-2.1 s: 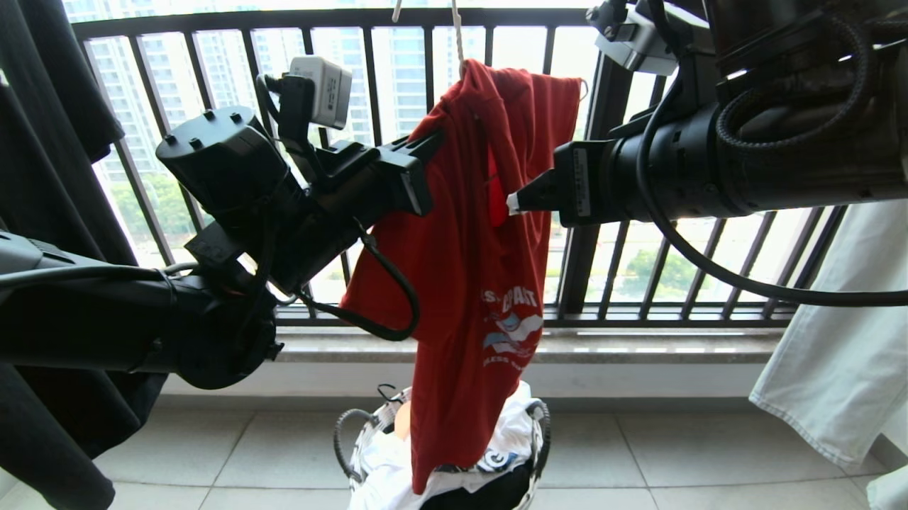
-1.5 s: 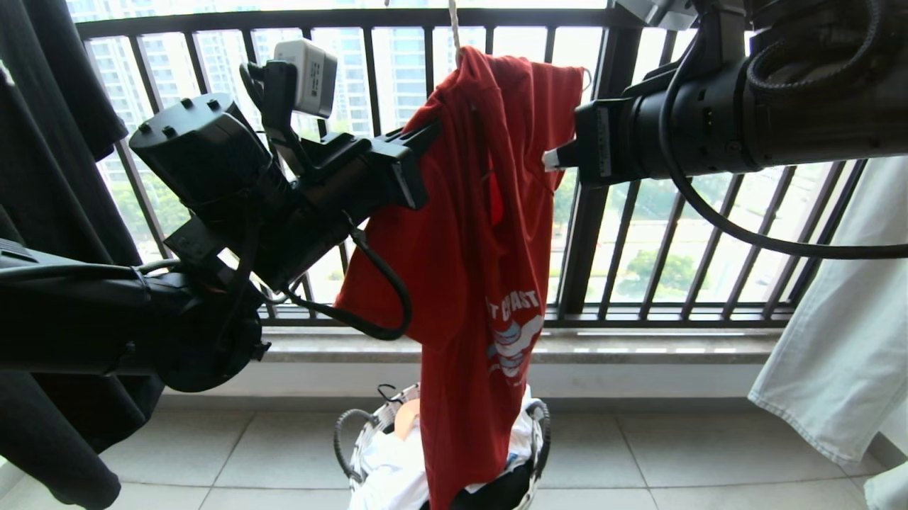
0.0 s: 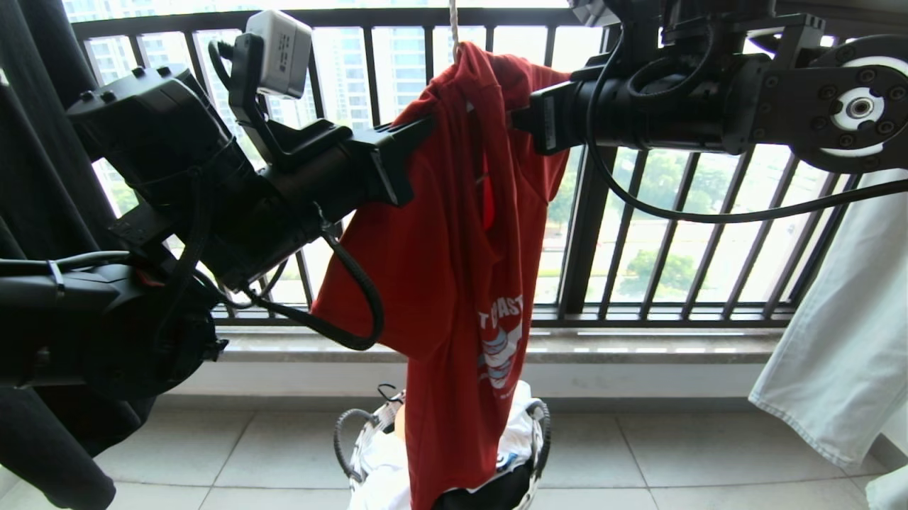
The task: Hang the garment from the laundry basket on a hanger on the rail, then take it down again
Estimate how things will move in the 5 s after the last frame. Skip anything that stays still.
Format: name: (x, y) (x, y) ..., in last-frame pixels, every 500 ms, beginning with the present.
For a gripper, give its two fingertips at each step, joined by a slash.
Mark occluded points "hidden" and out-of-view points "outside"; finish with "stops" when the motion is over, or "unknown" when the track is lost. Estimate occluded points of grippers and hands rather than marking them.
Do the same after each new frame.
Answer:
red printed T-shirt: (448, 255) (452, 262) (465, 283) (467, 283) (468, 286) (463, 286) (454, 284) (446, 278) (447, 273) (443, 265) (438, 253)
white wire hanger: (464, 96) (466, 107) (481, 136) (494, 155) (499, 157) (494, 149) (484, 139) (473, 128) (468, 111) (463, 95) (455, 78)
robot's left gripper: (425, 112)/(430, 113) (428, 121)/(433, 122) (439, 144)/(444, 145) (450, 169)/(455, 170) (452, 164)/(457, 166) (453, 160)/(458, 162) (439, 145)/(444, 147) (424, 130)/(430, 132) (417, 115)/(422, 116) (405, 100)/(410, 101) (392, 81)/(397, 81)
robot's right gripper: (511, 121)/(541, 112) (534, 111)/(535, 111) (541, 78)/(542, 78) (542, 71)/(543, 70) (547, 67)/(549, 67) (540, 71)/(558, 67) (524, 74)/(581, 62) (539, 125)/(609, 103) (553, 155)/(625, 133) (598, 153)/(648, 135) (580, 148)/(611, 130)

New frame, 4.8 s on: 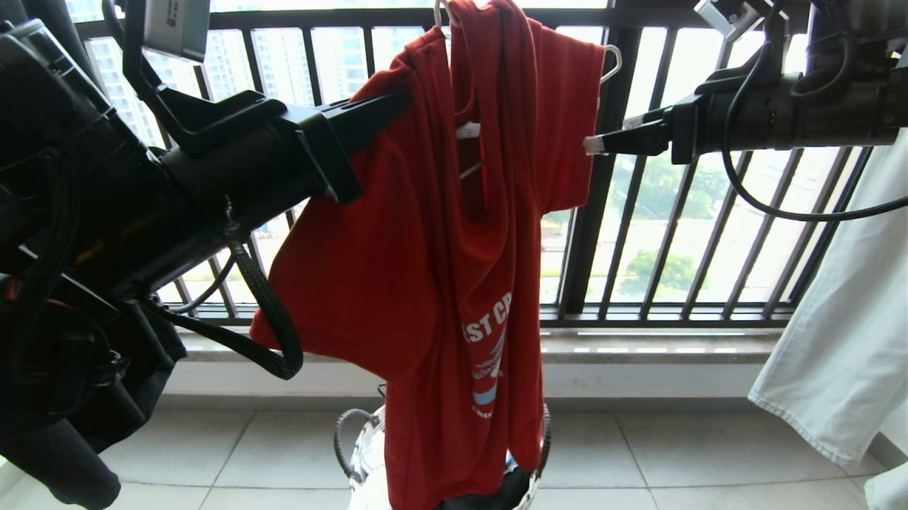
red printed T-shirt: (440, 256) (434, 248) (435, 247) (441, 244) (449, 243) (452, 244) (438, 241) (436, 264) (440, 283) (445, 300) (450, 316)
white wire hanger: (457, 82) (452, 72) (450, 69) (449, 67) (449, 63) (450, 60) (446, 60) (462, 96) (472, 130) (480, 162) (488, 194)
robot's left gripper: (397, 87)/(402, 87) (389, 77)/(394, 77) (388, 77)/(393, 77) (384, 72)/(389, 72) (378, 64)/(383, 63) (378, 63)/(382, 63) (375, 60)/(380, 59) (396, 91)/(400, 91) (425, 153)/(428, 153) (415, 168)/(418, 169) (410, 181)/(411, 182)
robot's right gripper: (590, 145)/(627, 126) (564, 157)/(590, 140) (567, 147)/(571, 146) (603, 131)/(604, 131) (630, 123)/(630, 123) (638, 118)/(643, 118) (630, 146)/(654, 149) (659, 164)/(669, 161) (640, 150)/(641, 149) (651, 133)/(668, 103) (585, 144)/(607, 92)

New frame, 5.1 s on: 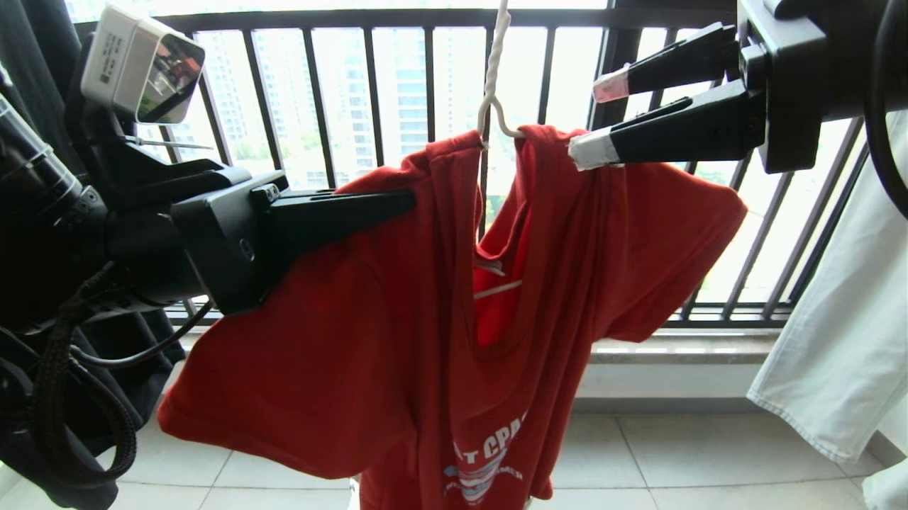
red printed T-shirt: (451, 319) (460, 326) (434, 334) (388, 341) (349, 357) (338, 368) (343, 347) (317, 327) (321, 319) (306, 312) (308, 312)
white wire hanger: (490, 198) (485, 199) (477, 206) (467, 221) (413, 348) (394, 450) (433, 432) (377, 408) (376, 388) (349, 376) (356, 376)
robot's left gripper: (407, 186)/(407, 188) (388, 182)/(387, 185) (369, 183)/(367, 186) (355, 169)/(353, 172) (354, 164)/(352, 166) (361, 164)/(359, 167) (327, 129)/(326, 130) (313, 113)/(312, 114) (302, 100)/(302, 100) (296, 98)/(297, 98) (293, 97)/(294, 97)
robot's right gripper: (577, 150)/(599, 95) (545, 216)/(562, 139) (514, 247)/(534, 162) (503, 261)/(516, 202) (505, 255)/(505, 253) (506, 251)/(506, 250) (522, 271)/(523, 270) (511, 330)/(512, 330) (483, 384)/(499, 384) (453, 340)/(497, 361) (432, 333)/(478, 370)

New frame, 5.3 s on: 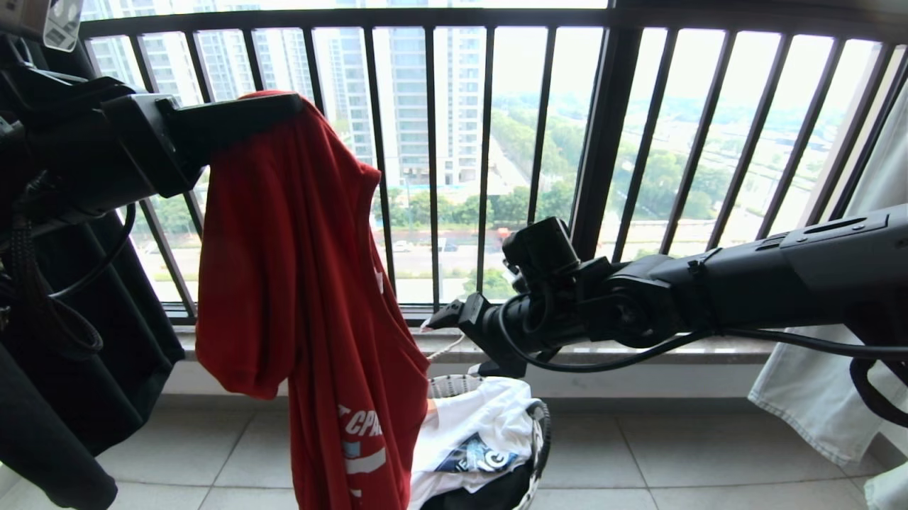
red printed T-shirt: (311, 312) (304, 311) (295, 309) (298, 312) (300, 312) (301, 312) (306, 313) (315, 324) (334, 331) (361, 342) (386, 353)
white wire hanger: (362, 377) (355, 376) (342, 372) (350, 377) (352, 377) (351, 377) (359, 377) (367, 375) (386, 360) (419, 333) (444, 310)
robot's left gripper: (293, 98)/(294, 98) (292, 97)/(293, 97) (291, 95)/(292, 95) (291, 96)/(292, 96) (292, 98)/(293, 98) (292, 99)/(293, 99) (292, 99)/(293, 99) (292, 99)/(293, 99) (298, 106)/(298, 106) (332, 133)/(332, 134) (369, 173)/(369, 174)
robot's right gripper: (425, 331)/(471, 371) (398, 332)/(421, 354) (403, 340)/(403, 341) (413, 356)/(414, 357) (407, 343)/(432, 366) (391, 322)/(427, 358) (393, 326)/(421, 353) (407, 339)/(410, 342) (423, 313)/(426, 316) (452, 274)/(456, 276) (481, 249)/(484, 251)

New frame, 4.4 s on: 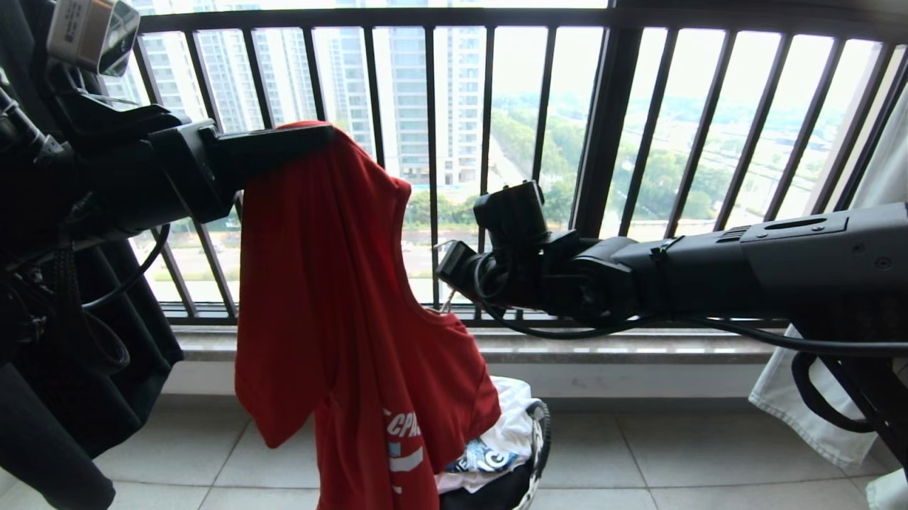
red printed T-shirt: (356, 340) (381, 351) (406, 362) (423, 369) (424, 365) (430, 368) (437, 373) (445, 378) (459, 373) (488, 368) (570, 364)
white wire hanger: (414, 337) (439, 314) (464, 291) (482, 276) (483, 274) (488, 271) (493, 268) (499, 264) (512, 255) (538, 242) (621, 218)
robot's left gripper: (327, 127)/(327, 127) (354, 161)/(355, 162) (397, 210)/(398, 211) (402, 214)/(404, 216) (395, 209)/(396, 210) (372, 196)/(373, 198) (375, 201)/(376, 202) (367, 193)/(382, 213) (354, 174)/(374, 202) (361, 198)/(362, 199) (302, 218)/(303, 218)
robot's right gripper: (446, 280)/(449, 283) (474, 258)/(478, 260) (494, 224)/(499, 227) (509, 206)/(513, 209) (511, 204)/(515, 207) (516, 208)/(520, 210) (522, 198)/(526, 200) (527, 193)/(531, 195) (540, 181)/(544, 184) (548, 166)/(552, 169) (627, 124)/(632, 126)

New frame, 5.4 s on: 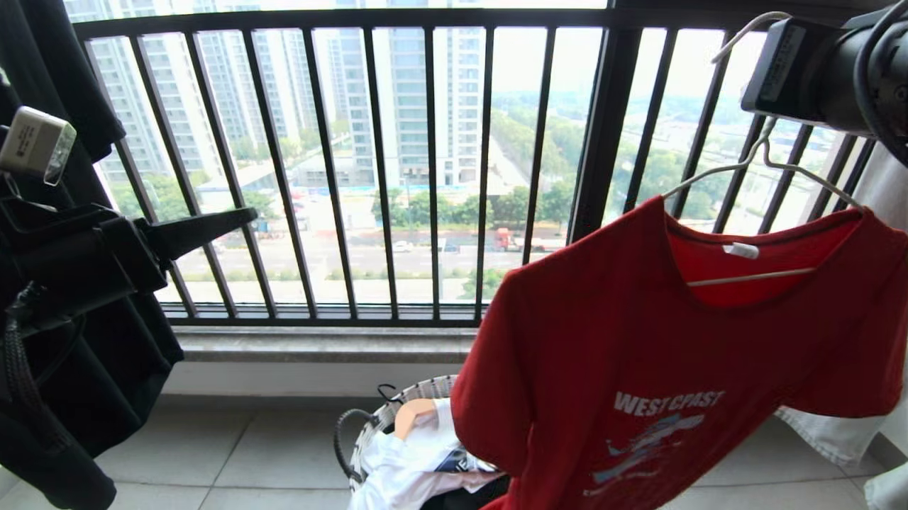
red printed T-shirt: (670, 374) (734, 398) (759, 407) (781, 416) (797, 423) (796, 426) stops
white wire hanger: (743, 214) (865, 239) hidden hidden hidden hidden hidden hidden hidden hidden hidden
robot's left gripper: (252, 211)/(252, 211) (239, 198)/(240, 198) (181, 168)/(182, 168) (130, 179)/(133, 179) (127, 228)/(130, 229) (123, 224)/(126, 224) (119, 222)/(123, 222) (118, 221)/(122, 222) (114, 219)/(117, 220) (106, 214)/(110, 214) (101, 209)/(104, 210)
robot's right gripper: (745, 103)/(753, 104) (875, 106)/(884, 108) outside outside outside outside outside outside outside outside outside

